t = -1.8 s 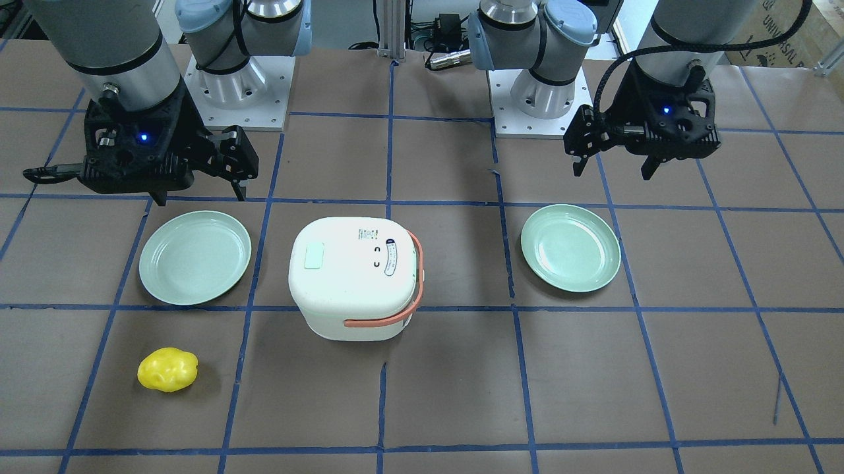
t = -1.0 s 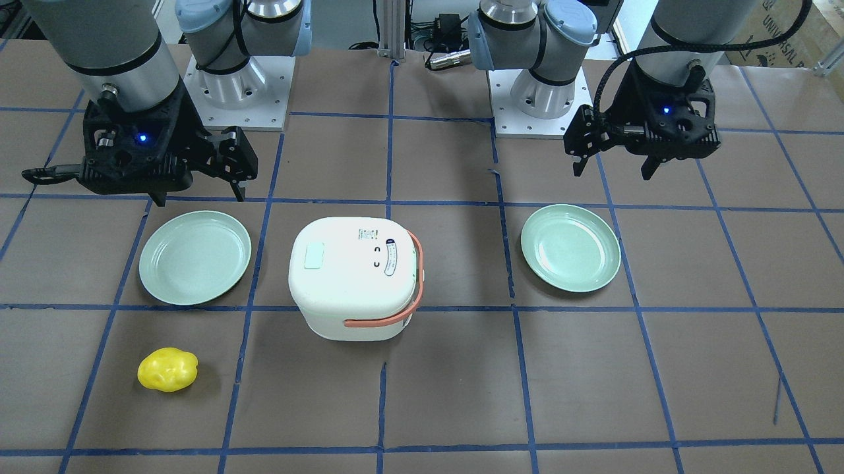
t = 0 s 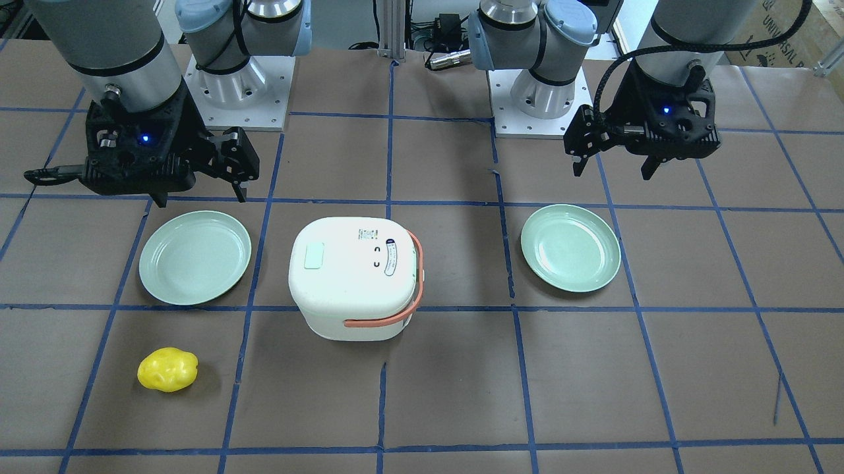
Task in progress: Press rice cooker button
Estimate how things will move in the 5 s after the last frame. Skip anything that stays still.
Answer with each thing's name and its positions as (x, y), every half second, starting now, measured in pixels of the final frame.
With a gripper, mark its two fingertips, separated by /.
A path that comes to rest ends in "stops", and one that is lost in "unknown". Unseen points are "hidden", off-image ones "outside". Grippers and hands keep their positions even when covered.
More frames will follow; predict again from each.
robot's right gripper: (241, 197)/(168, 203) (242, 197)/(168, 203) (241, 197)/(168, 203) (241, 196)/(168, 203) (243, 194)/(168, 198) (261, 191)/(187, 192) (261, 192)/(187, 193) (281, 196)/(224, 197) (295, 218)/(285, 218) (305, 245)/(296, 246) (315, 262)/(311, 262)

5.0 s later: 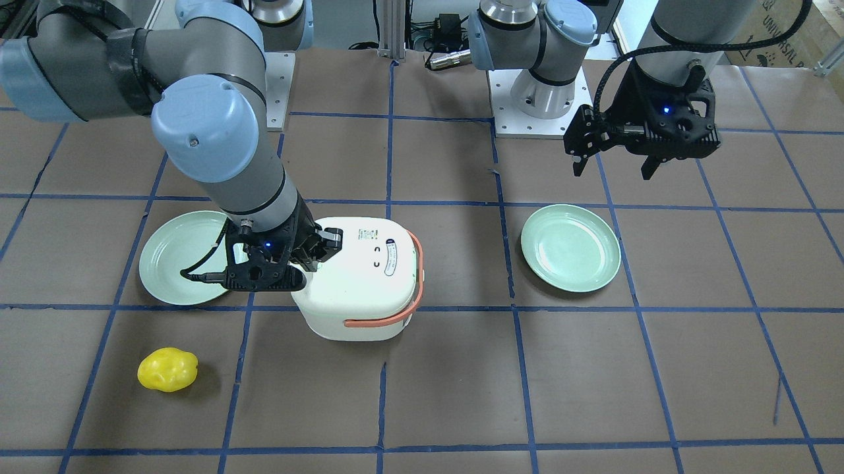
robot's right gripper: (315, 263)/(311, 263) (315, 264)/(313, 264) (315, 263)/(313, 263) (316, 263)/(313, 263) (316, 263)/(313, 263) (316, 263)/(313, 263) (316, 262)/(314, 262) (314, 260)/(308, 261) (321, 236)/(285, 237) (303, 186)/(232, 187) (257, 175)/(179, 174)

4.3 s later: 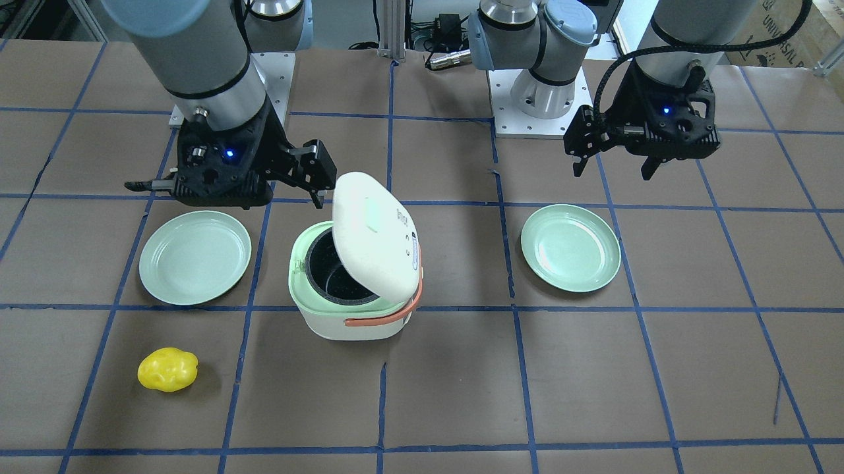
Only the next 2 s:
robot's right gripper: (318, 201)/(252, 203) (272, 173)/(196, 173) (246, 177)/(168, 176) (252, 177)/(175, 178) (253, 177)/(176, 180)

